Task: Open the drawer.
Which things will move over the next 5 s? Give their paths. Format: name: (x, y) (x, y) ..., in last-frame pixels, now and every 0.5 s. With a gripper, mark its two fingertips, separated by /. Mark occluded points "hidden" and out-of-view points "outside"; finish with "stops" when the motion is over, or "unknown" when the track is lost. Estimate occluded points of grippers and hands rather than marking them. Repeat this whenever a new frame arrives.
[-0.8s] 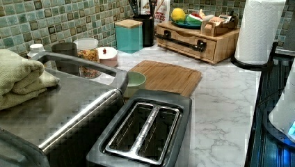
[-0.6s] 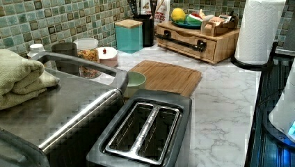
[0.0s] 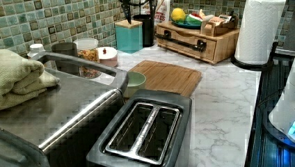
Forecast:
black robot gripper: (130, 24)/(152, 19) (143, 29)/(163, 22) (156, 27)/(174, 21) (166, 24)/(182, 18) (166, 22)/(180, 15) (164, 29)/(177, 21) (163, 34)/(176, 26) (166, 38)/(180, 30) (167, 43)/(181, 35) (170, 53)/(183, 45) (171, 58)/(185, 49)

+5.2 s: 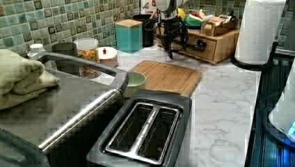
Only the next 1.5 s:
wooden drawer with black handle: (195, 42) (191, 43) (186, 45) (179, 48)
black robot gripper: (172, 59)/(185, 50) (167, 60)/(181, 51) (160, 62)/(174, 54) (150, 65)/(166, 56)

